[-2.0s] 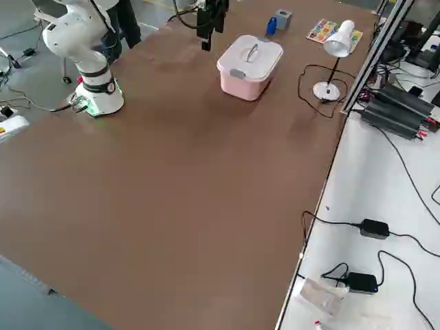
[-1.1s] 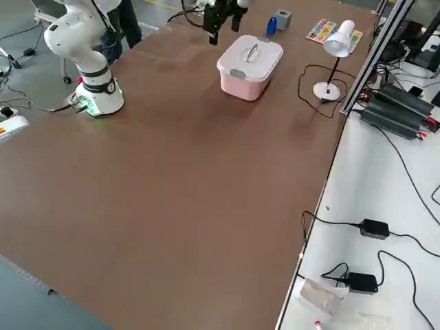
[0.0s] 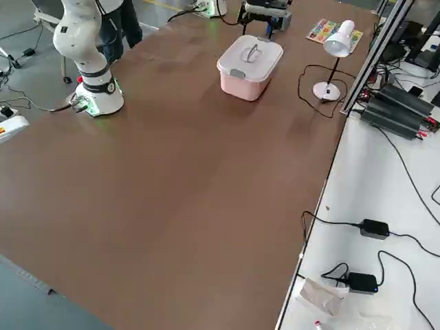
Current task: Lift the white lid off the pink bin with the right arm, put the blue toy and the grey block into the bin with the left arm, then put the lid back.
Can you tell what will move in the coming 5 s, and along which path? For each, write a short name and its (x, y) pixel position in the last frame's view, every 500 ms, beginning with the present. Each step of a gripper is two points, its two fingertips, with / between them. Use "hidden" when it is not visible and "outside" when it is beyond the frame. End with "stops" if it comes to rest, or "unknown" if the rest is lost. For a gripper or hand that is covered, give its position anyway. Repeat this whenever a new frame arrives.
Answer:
white lid with grey handle: (250, 56) (250, 56) (250, 56) (250, 56) (250, 56) (250, 56) (250, 56) (249, 53) (248, 49) (246, 47) (245, 54)
blue toy: (272, 26) (272, 26) (272, 26) (273, 25) (277, 22) (293, 13) (315, 0) (306, 4) (298, 7) (291, 10) hidden
robot's left gripper: (291, 2)/outside (278, 13)/(281, 6) (273, 19)/(277, 12) (270, 25)/(273, 19) (270, 25)/(272, 21) (292, 8)/(293, 4) outside outside outside (288, 11)/(286, 7) (266, 35)/(264, 32)
robot's right gripper: (244, 34)/(268, 38) (244, 35)/(265, 39) (247, 39)/(267, 44) (247, 44)/(265, 49) (242, 47)/(259, 52) (247, 52)/(255, 55) (251, 53)/(252, 54) (253, 46)/(254, 47) (250, 40)/(251, 41) (249, 41)/(250, 42) (245, 51)/(246, 52)

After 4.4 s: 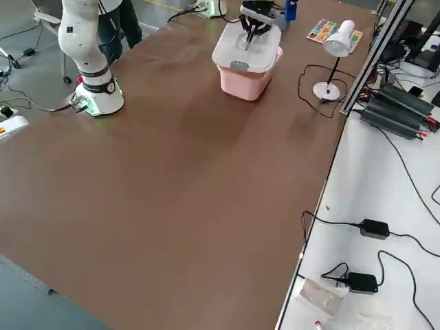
white lid with grey handle: (247, 46) (245, 52) (243, 59) (241, 65) stops
robot's left gripper: (292, 7)/(290, 3) (272, 28)/(270, 25) (255, 56)/(254, 52) (261, 55)/(259, 48) (298, 17)/(294, 10) (309, 6)/outside (296, 7)/(297, 0) (284, 16)/(287, 10) (281, 16)/(284, 10) (280, 17)/(283, 12) (280, 17)/(281, 15)
robot's right gripper: (248, 40)/(250, 40) (247, 49)/(248, 49) (243, 58)/(244, 59) stops

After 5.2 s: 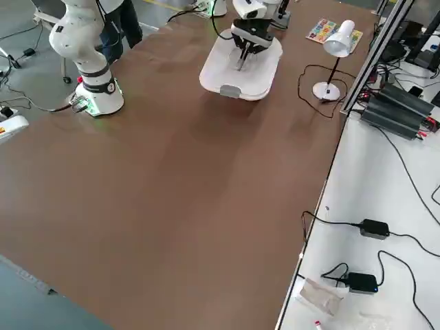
white lid with grey handle: (241, 65) (241, 65) (241, 65) (241, 65) (241, 65) (241, 65) (242, 58) (243, 52) (246, 51) (249, 49) (250, 50)
grey block: (282, 19) (285, 13) (287, 7) (289, 3) hidden hidden hidden hidden hidden hidden hidden
robot's left gripper: (280, 17)/(281, 15) (291, 5)/(292, 3) outside outside (268, 21)/(268, 20) (262, 41)/(262, 39) (286, 27)/(283, 22) outside outside outside outside
robot's right gripper: (242, 57)/(244, 58) (242, 57)/(244, 58) (242, 57)/(244, 58) (242, 57)/(244, 57) (242, 57)/(244, 57) (242, 57)/(244, 57) (242, 56)/(244, 57) (245, 46)/(247, 47) (250, 40)/(251, 40) (250, 41)/(252, 42) (252, 43)/(254, 43)

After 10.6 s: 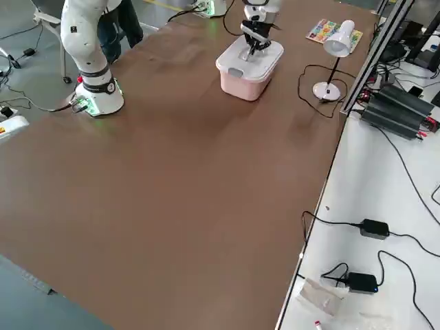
robot's right gripper: (252, 53)/(253, 53) (252, 52)/(253, 53) (251, 50)/(256, 53) (246, 45)/(262, 53) (249, 40)/(267, 48) (243, 32)/(263, 36) (233, 40)/(253, 38) (212, 48)/(233, 40) (191, 53)/(211, 40) (186, 45)/(205, 32) (192, 46)/(210, 32)

